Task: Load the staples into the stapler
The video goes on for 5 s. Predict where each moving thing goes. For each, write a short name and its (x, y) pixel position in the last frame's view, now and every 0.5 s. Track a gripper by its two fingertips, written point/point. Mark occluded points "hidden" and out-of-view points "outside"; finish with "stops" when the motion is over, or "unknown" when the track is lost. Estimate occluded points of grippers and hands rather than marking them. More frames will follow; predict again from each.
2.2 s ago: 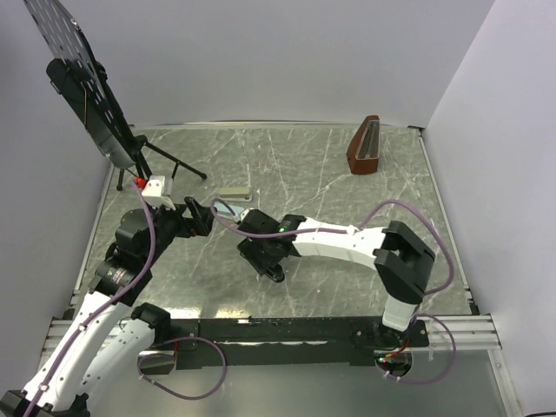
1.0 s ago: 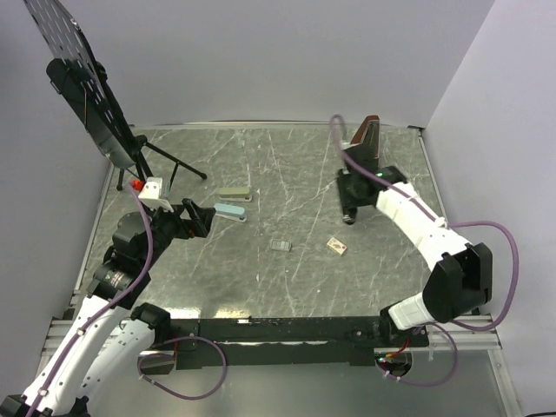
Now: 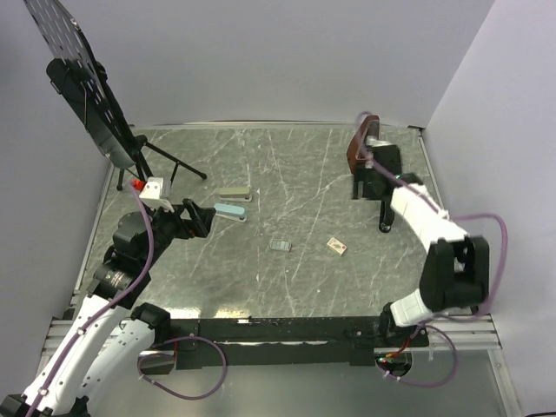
light blue stapler: (230, 212) (230, 212) (230, 212) (230, 212) (241, 241) (256, 266) (262, 270) hidden hidden (259, 268) (260, 269)
robot's left gripper: (184, 206)/(214, 209) (185, 206)/(214, 209) (185, 206)/(214, 209) (185, 206)/(214, 209) (184, 206)/(213, 208) (197, 206)/(224, 213) (240, 231)/(259, 252) (267, 261)/(269, 292) (275, 264)/(273, 284) (271, 264)/(270, 283) (274, 269)/(274, 278)
robot's right gripper: (355, 194)/(377, 194) (258, 211)/(273, 195) (231, 213)/(242, 199) (235, 216)/(239, 211) (245, 239)/(249, 234) (265, 270)/(268, 264) (283, 259)/(300, 236) (313, 241)/(338, 230) (315, 240)/(340, 230) (313, 240)/(338, 229) (309, 244)/(333, 232)

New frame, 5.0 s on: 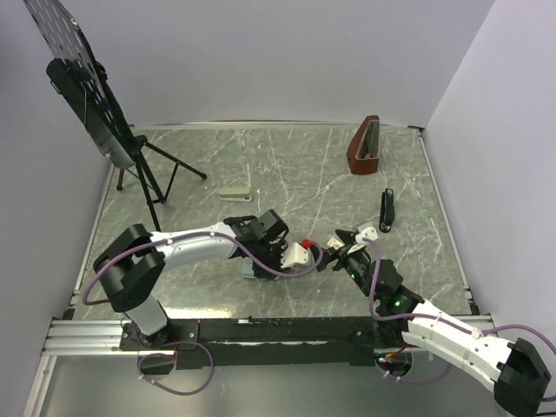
light blue stapler: (258, 271) (278, 250) (283, 243) (287, 245) (292, 247) (295, 245) stops
robot's left gripper: (274, 270)/(273, 278) (286, 244)/(289, 254) (293, 239)/(297, 248) (293, 237)/(298, 245) (277, 237)/(282, 246) (266, 244)/(272, 252) (254, 244)/(266, 251) (250, 229)/(270, 237) (253, 240)/(277, 240) (251, 246)/(271, 242) (247, 228)/(273, 229)
robot's right gripper: (309, 243)/(334, 231) (303, 236)/(324, 230) (297, 235)/(312, 234) (300, 233)/(302, 233) (319, 228)/(319, 228) (327, 227)/(327, 227) (332, 221)/(332, 221) (328, 227)/(328, 227) stops

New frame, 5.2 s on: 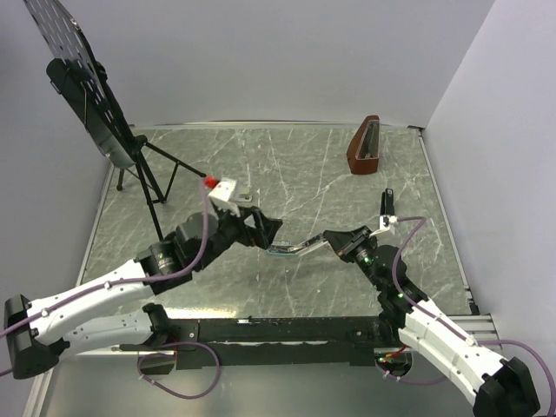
light blue stapler: (297, 246) hidden hidden (282, 261) (265, 269) (262, 271) (262, 271) (261, 271) (261, 271) (257, 260) (251, 246)
robot's left gripper: (253, 210)/(281, 221) (291, 235)/(303, 255) (291, 249)/(296, 261) (291, 253)/(294, 260) (261, 267)/(262, 274) (257, 265)/(257, 282) (260, 231)/(269, 262) (201, 208)/(233, 223) (171, 203)/(206, 207) (159, 199)/(193, 199) (158, 196)/(191, 196)
robot's right gripper: (326, 232)/(326, 232) (322, 235)/(323, 235) (320, 236)/(320, 236) (318, 238)/(319, 238) (320, 241)/(333, 247) (329, 243)/(345, 250) (317, 245)/(336, 244) (271, 274)/(284, 256) (255, 281)/(262, 266) (256, 267)/(261, 261) (247, 251)/(254, 248)

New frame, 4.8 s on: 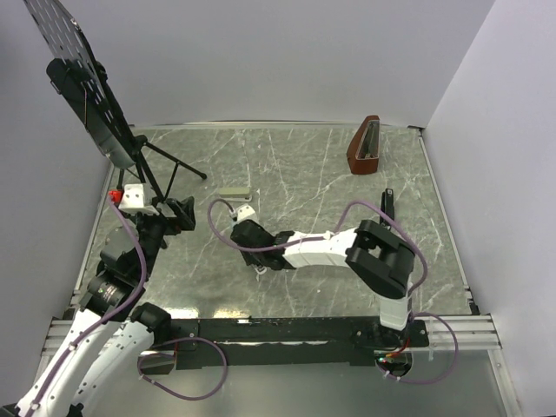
robot's right gripper: (246, 253)/(253, 249) (245, 255)/(262, 249) (249, 236)/(279, 232) (271, 236)/(294, 237) (274, 239)/(286, 240) (276, 242)/(285, 243) (277, 243)/(286, 243) (282, 243)/(288, 244) (277, 243)/(281, 243) (278, 236)/(285, 236) (279, 243)/(286, 243)

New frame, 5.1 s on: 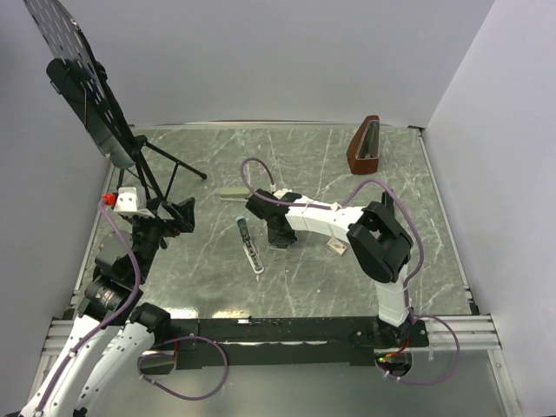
robot's right gripper: (279, 244)/(286, 243) (278, 244)/(284, 243) (283, 241)/(292, 240) (285, 238)/(293, 236) (285, 240)/(292, 239) (286, 241)/(291, 241) (288, 240)/(290, 240) (285, 234)/(287, 234) (286, 269)/(288, 268) (283, 275)/(286, 273) (283, 276)/(289, 274)

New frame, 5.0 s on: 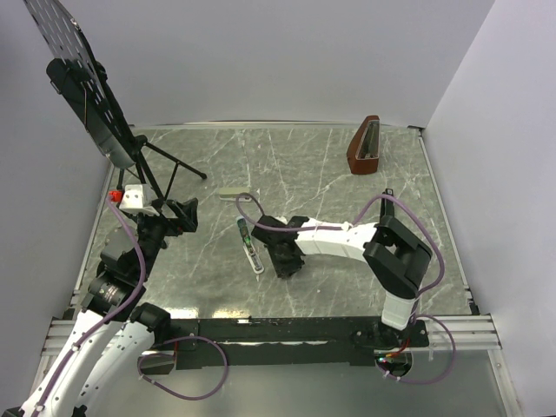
robot's right gripper: (283, 276)/(289, 274) (283, 275)/(289, 273) (285, 274)/(289, 273) (286, 268)/(289, 267) (258, 252)/(260, 251) (251, 253)/(254, 252) stops

